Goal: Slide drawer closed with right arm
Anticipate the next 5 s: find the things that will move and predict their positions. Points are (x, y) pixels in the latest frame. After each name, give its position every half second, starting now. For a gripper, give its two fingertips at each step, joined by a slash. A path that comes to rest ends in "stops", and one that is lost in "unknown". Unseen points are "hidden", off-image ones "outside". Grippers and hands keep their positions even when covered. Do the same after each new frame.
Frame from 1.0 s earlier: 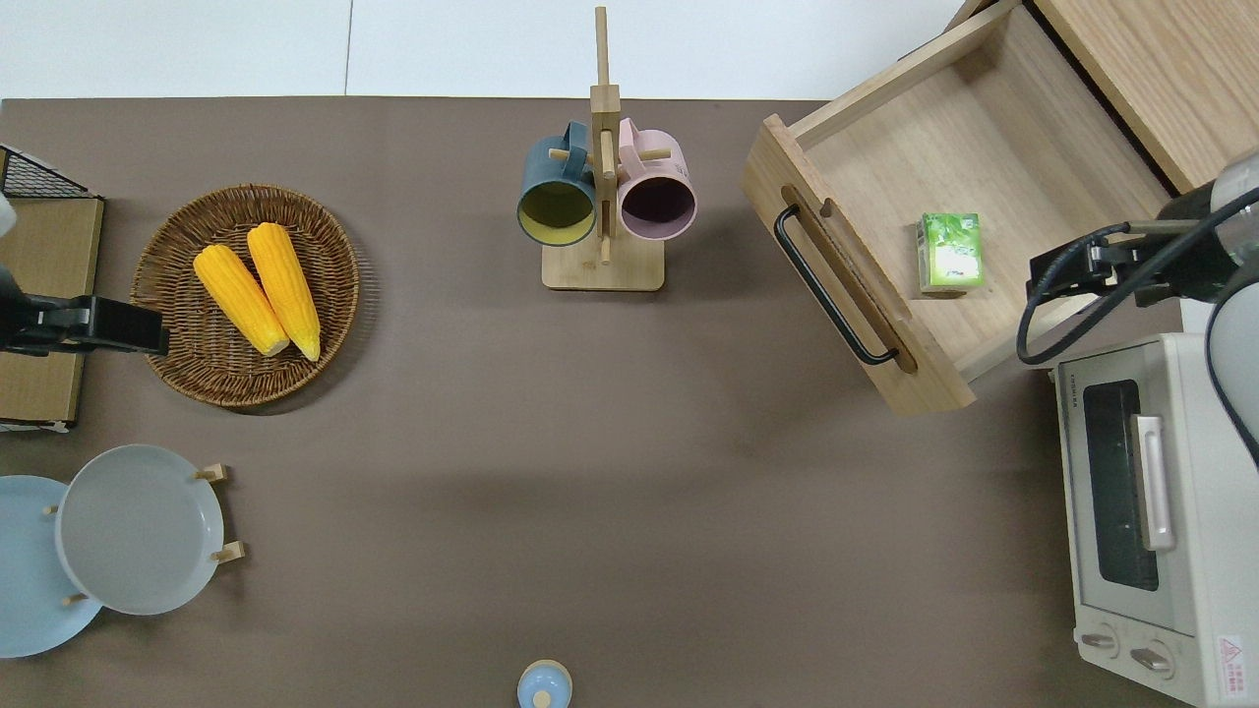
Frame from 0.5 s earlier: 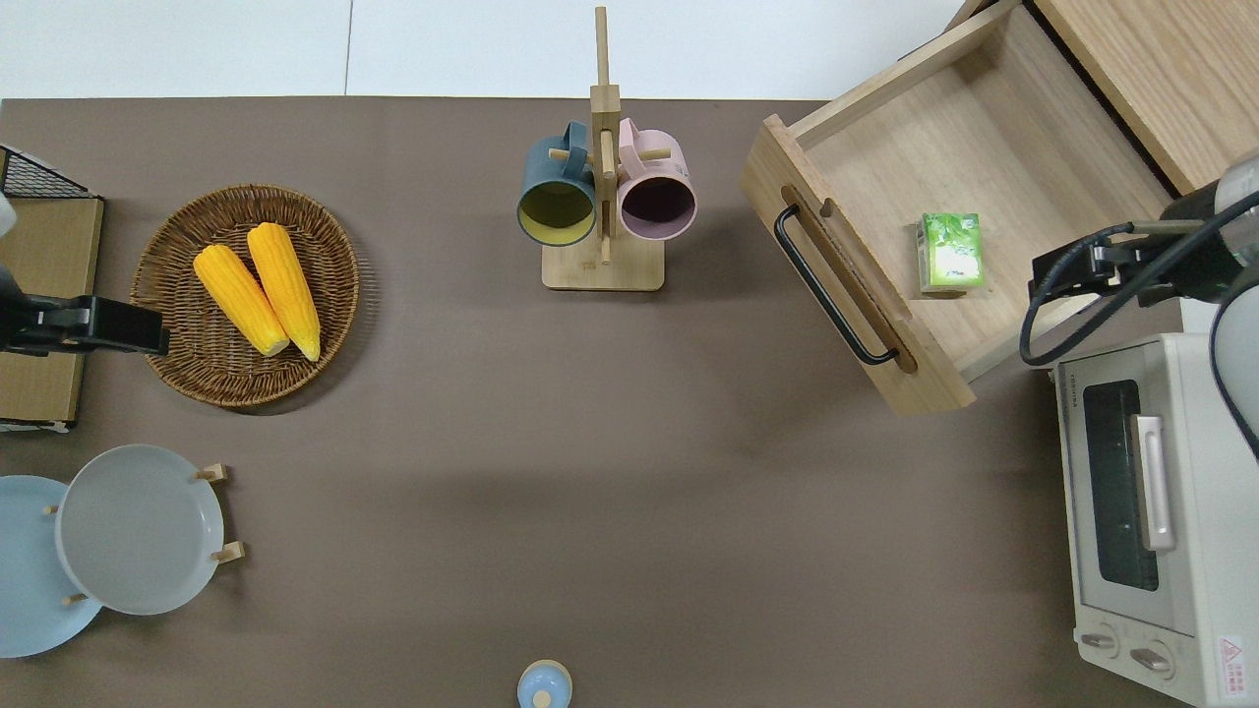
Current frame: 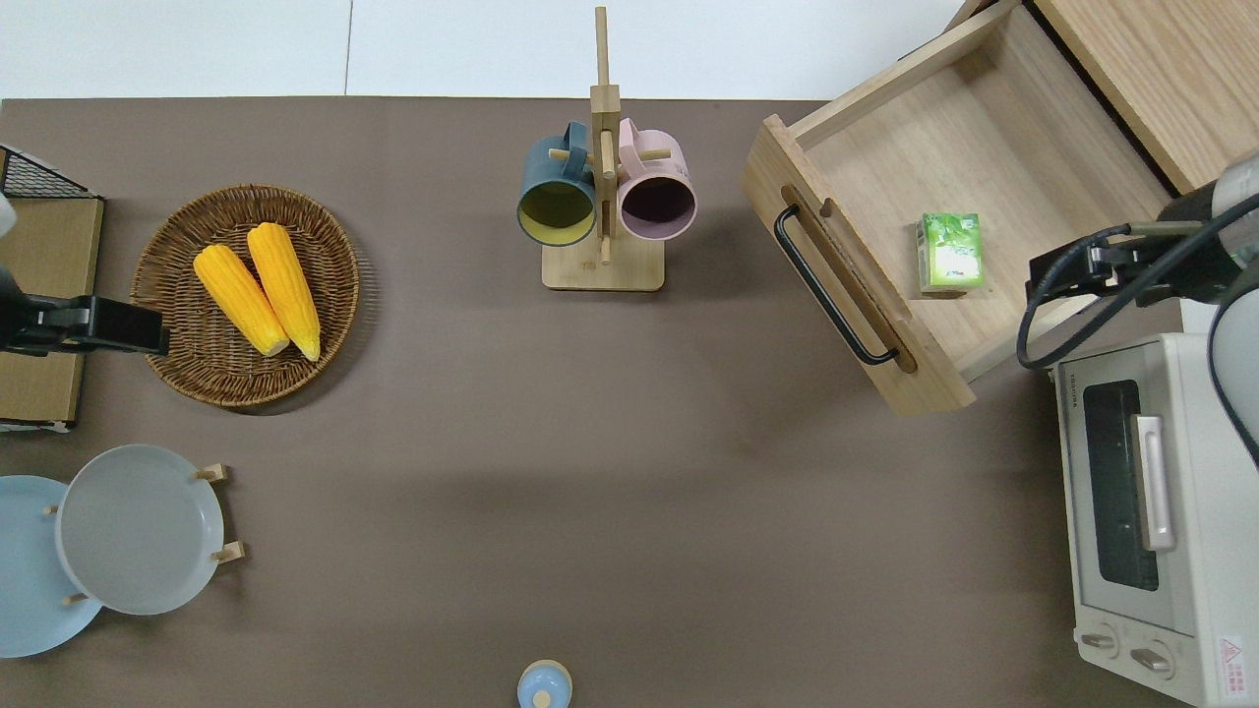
wooden drawer with black handle: (948, 212) (948, 212) (948, 212) (948, 212) (948, 212) (948, 212) (948, 212) (958, 206) (964, 203) (1022, 167) (1082, 132)
right gripper: (1029, 265)/(1029, 289) (1035, 266)/(1035, 290) (1070, 279)/(1072, 303) (989, 283)/(990, 307) (907, 287)/(907, 311) (774, 290)/(778, 313) (812, 273)/(824, 291) (835, 267)/(846, 285) (848, 264)/(860, 281) (905, 229)/(917, 247) (964, 195)/(976, 213)

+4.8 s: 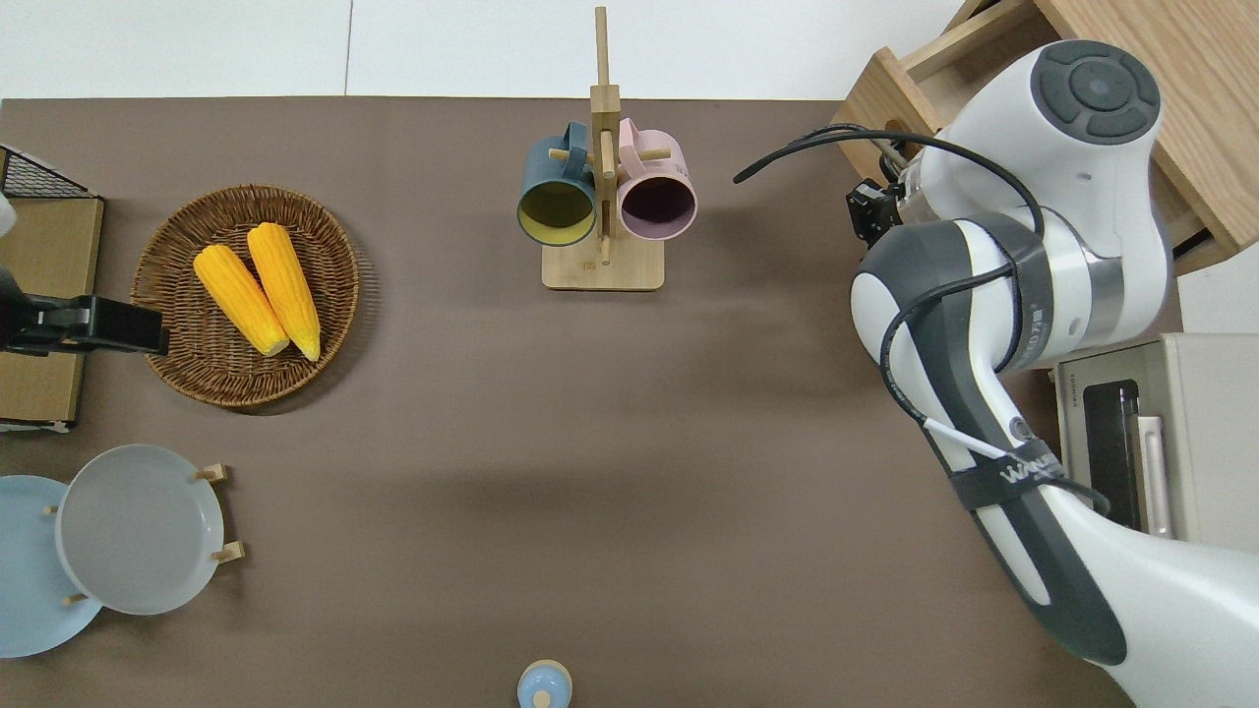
wooden drawer with black handle: (1056, 147) (1118, 111) (1153, 89) (1166, 80) stops
right gripper: (938, 210)/(950, 228) (1002, 173)/(1014, 191) (1039, 152)/(1051, 170) (1058, 145)/(1070, 163) (1062, 144)/(1074, 161) (1052, 147)/(1064, 165) (1009, 163)/(1021, 181) (983, 182)/(993, 201) (963, 228)/(970, 248) (1020, 287)/(1023, 309) (1061, 315)/(1063, 337)

